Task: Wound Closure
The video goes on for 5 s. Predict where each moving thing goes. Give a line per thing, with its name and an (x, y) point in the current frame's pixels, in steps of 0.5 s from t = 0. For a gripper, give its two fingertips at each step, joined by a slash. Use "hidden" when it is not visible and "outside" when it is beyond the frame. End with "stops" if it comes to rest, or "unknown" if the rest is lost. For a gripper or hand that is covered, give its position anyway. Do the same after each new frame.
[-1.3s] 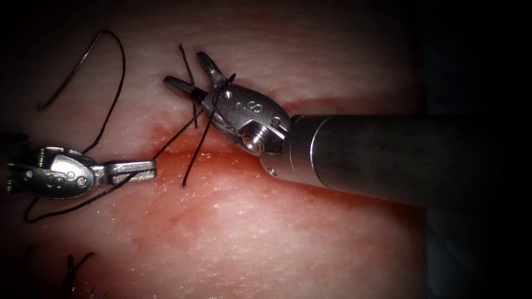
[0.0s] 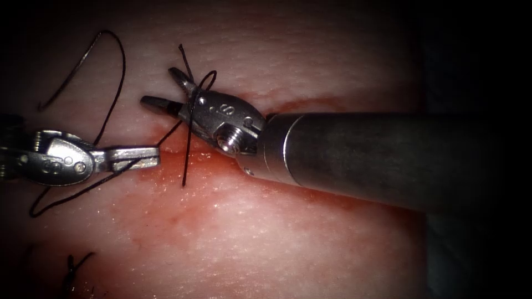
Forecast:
black suture thread: (133, 130) (133, 128) (133, 126) (133, 123) (132, 120) (132, 120) (133, 123) (132, 124) (132, 126) stops
left gripper: (159, 152)/(159, 161) (164, 138)/(164, 148) (164, 125)/(164, 135) (167, 110)/(167, 120) (171, 94)/(171, 104) (173, 90)/(173, 99) (171, 106)/(171, 115) (176, 120)/(175, 127) (171, 132)/(171, 140) (169, 143)/(169, 152) (179, 149)/(178, 158)
right gripper: (141, 100)/(171, 69) (135, 117)/(157, 82) (133, 138)/(149, 100) (130, 155)/(139, 122) (127, 170)/(130, 144) (123, 174)/(121, 151) (130, 159)/(128, 137) (131, 141)/(130, 123) (135, 126)/(139, 109) (140, 112)/(151, 95) (152, 105)/(180, 85)

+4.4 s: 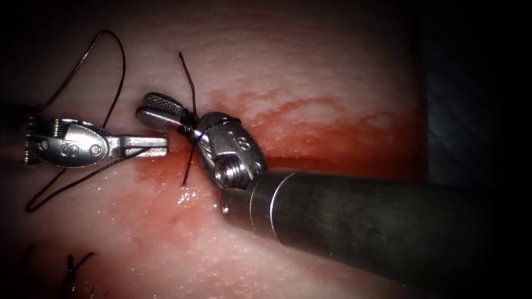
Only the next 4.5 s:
left gripper: (167, 142)/(167, 151) (177, 148)/(176, 157) (184, 149)/(183, 158) (189, 126)/(188, 135) (188, 113)/(187, 122) (187, 115)/(186, 124) (186, 120)/(185, 128) (185, 124)/(184, 133) (184, 127)/(184, 136) (184, 129)/(183, 138)
right gripper: (137, 113)/(145, 97) (150, 106)/(175, 87) (158, 101)/(193, 80) (163, 89)/(200, 70) (159, 88)/(195, 69) (165, 84)/(196, 69) (176, 80)/(199, 69) (183, 77)/(200, 69) (177, 77)/(189, 71) (172, 77)/(180, 73)

